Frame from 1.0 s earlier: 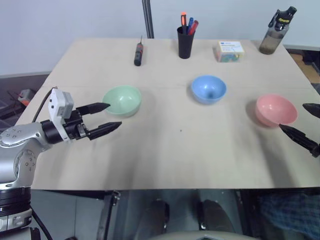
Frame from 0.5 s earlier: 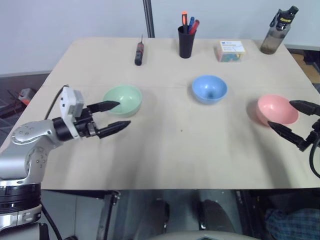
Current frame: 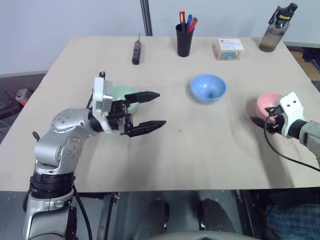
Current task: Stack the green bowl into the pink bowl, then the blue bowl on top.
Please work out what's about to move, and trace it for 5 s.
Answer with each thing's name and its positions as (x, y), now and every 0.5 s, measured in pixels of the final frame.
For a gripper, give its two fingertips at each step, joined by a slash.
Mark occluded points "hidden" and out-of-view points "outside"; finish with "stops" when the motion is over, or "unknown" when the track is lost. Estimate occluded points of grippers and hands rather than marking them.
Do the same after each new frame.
pink bowl: (275, 109) (270, 106) (239, 115) (209, 124) (203, 126) (204, 126) (204, 126) (202, 127) stops
green bowl: (122, 101) (122, 101) (122, 101) (121, 101) (138, 96) (168, 92) (194, 102) (202, 124) stops
blue bowl: (209, 89) (209, 89) (209, 89) (209, 89) (209, 89) (211, 89) (210, 89) (207, 89) (204, 88) (207, 89) (205, 104)
left gripper: (160, 95)/(166, 121) (154, 92)/(163, 117) (140, 97)/(149, 115) (125, 102)/(134, 112) (144, 111)/(149, 117) (171, 110)/(174, 115) (195, 111)/(195, 121) (205, 106)/(202, 125) (161, 94)/(169, 118) (143, 105)/(155, 125) (145, 101)/(158, 121)
right gripper: (265, 109)/(250, 118) (258, 112)/(253, 114) (234, 109)/(226, 120) (210, 106)/(198, 127) (217, 108)/(203, 131) (231, 113)/(215, 135) (251, 121)/(233, 142) (265, 119)/(243, 141) (242, 87)/(231, 107) (213, 95)/(210, 109) (208, 103)/(206, 119)

